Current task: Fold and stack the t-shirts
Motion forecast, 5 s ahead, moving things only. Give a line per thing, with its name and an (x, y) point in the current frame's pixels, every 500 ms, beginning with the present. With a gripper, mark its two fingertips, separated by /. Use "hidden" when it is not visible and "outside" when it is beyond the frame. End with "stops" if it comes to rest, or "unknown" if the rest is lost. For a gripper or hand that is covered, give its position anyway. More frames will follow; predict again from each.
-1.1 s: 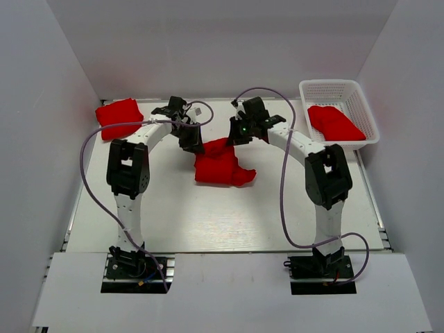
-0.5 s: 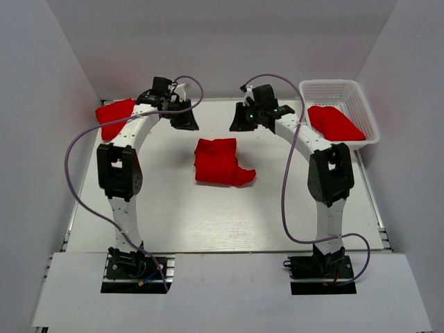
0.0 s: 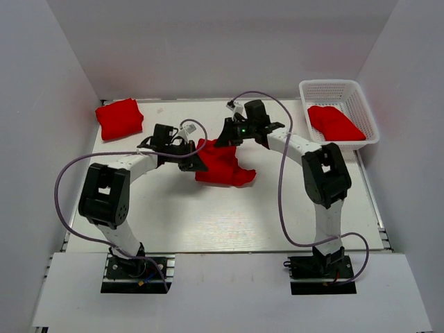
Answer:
red t-shirt with protruding sleeve: (220, 164) (221, 165) (220, 164) (219, 162) (219, 162) (219, 162) (219, 162) (219, 162) (219, 162) (217, 160) (214, 155)
robot's left gripper: (208, 169)/(208, 169) (209, 177)/(209, 177) (208, 179)/(208, 179) (194, 134)/(204, 133) (204, 154)/(204, 154) (202, 159)/(202, 159) (186, 136)/(200, 138) (187, 164)/(200, 163) (194, 161)/(206, 158) (204, 162)/(206, 161) (204, 157)/(204, 157)
robot's right gripper: (214, 145)/(214, 145) (208, 150)/(208, 150) (209, 130)/(209, 130) (224, 113)/(224, 113) (223, 161)/(223, 161) (227, 164)/(227, 164) (224, 136)/(232, 134) (235, 154)/(245, 153) (241, 154)/(252, 152) (246, 153)/(257, 153) (247, 152)/(259, 152)

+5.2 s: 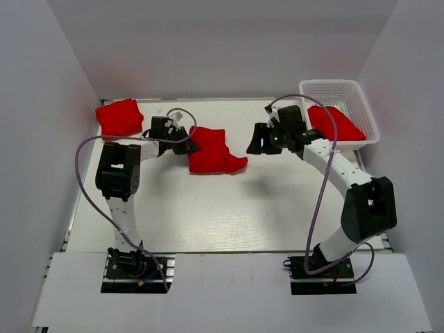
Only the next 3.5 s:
red t-shirt with protruding sleeve: (212, 153) (178, 127) (133, 95) (127, 109) (121, 115) stops
robot's left gripper: (198, 150)/(199, 149) (167, 114)/(167, 114) (125, 88)/(125, 88) (117, 103)/(117, 103) (106, 114)/(106, 113) (105, 128)/(116, 119) (90, 120)/(106, 110) (121, 126)/(141, 125)
robot's right gripper: (247, 151)/(259, 151) (248, 149)/(260, 149) (247, 148)/(259, 148) (246, 151)/(258, 152) (245, 154)/(257, 154) (241, 147)/(256, 147) (239, 144)/(254, 144) (247, 119)/(266, 117)

